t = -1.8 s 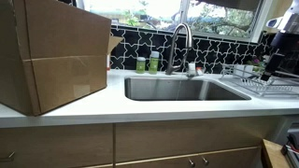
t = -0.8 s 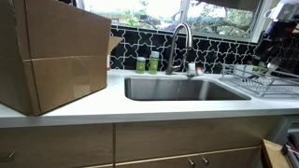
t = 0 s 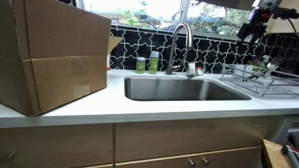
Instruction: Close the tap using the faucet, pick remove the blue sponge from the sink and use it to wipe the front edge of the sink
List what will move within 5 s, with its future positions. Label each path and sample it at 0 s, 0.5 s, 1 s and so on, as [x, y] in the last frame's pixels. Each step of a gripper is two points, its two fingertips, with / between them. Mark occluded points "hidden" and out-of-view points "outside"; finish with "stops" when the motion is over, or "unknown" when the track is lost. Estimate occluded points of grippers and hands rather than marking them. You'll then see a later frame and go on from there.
gripper: [250, 46]/[239, 47] [243, 46]/[229, 46] [224, 48]/[213, 48] [223, 48]/[211, 47] [213, 52]/[202, 50] [200, 54]/[192, 49] [197, 57]/[191, 53] [191, 58]/[186, 55] [186, 60]/[183, 58] stops

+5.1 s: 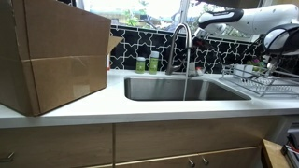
gripper: [186, 60]/[184, 59] [186, 60]/[184, 59] [185, 59]/[184, 59] [184, 59]/[183, 59] [183, 58]/[182, 58] [183, 58]/[181, 58] [183, 58]/[181, 58] [179, 54]/[177, 53] [179, 48]/[174, 44] [183, 48]/[177, 45] [185, 51]/[179, 47]

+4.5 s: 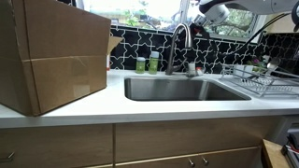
gripper: [183, 48]/[177, 45] [184, 50]/[178, 47] [198, 60]/[190, 56] [210, 70]/[201, 67] [206, 75]/[198, 72] [206, 75]/[197, 73] [195, 87]/[186, 86] [197, 100]/[186, 99] [200, 106]/[187, 105] [198, 108]/[185, 107] [195, 117]/[182, 116]

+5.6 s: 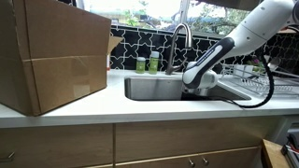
green sponge: hidden hidden hidden hidden hidden hidden hidden hidden [184, 103] [192, 93] [206, 92]
gripper: [189, 119]/[176, 118] [188, 120]/[175, 119] [186, 121]/[173, 120] [184, 122]/[177, 122] [180, 122]/[179, 122] [179, 119]/[177, 119] [182, 112]/[181, 112] [182, 110]/[181, 110] [182, 97]/[181, 97] [188, 86]/[187, 86] [202, 85]/[201, 84]

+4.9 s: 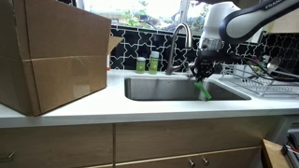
green sponge: [203, 91] [215, 96] [218, 99] [219, 102] [219, 103] [219, 103] [219, 103] [219, 103] [215, 102] [203, 102] [192, 101]
gripper: [199, 84]/[197, 84] [209, 91]/[207, 91] [213, 95]/[210, 95] [219, 93]/[206, 93] [221, 90]/[204, 91] [219, 94]/[211, 96] [215, 98]/[215, 98] [217, 101]/[216, 101] [212, 102]/[212, 102] [199, 101]/[199, 101] [187, 101]/[186, 101]

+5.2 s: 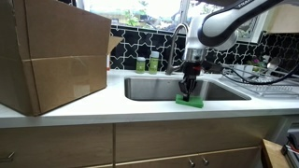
green sponge: [190, 101] [196, 101] [202, 102] [214, 102] [227, 103] [234, 103] [231, 104] [224, 103] [213, 103] [205, 102] [207, 101]
gripper: [186, 102]/[185, 102] [187, 102]/[187, 102] [198, 102]/[198, 102] [209, 102]/[209, 102] [224, 103]/[223, 103] [230, 103]/[229, 103] [227, 105]/[226, 105] [220, 104]/[220, 104] [208, 103]/[208, 103] [200, 102]/[200, 103] [203, 102]/[202, 102]

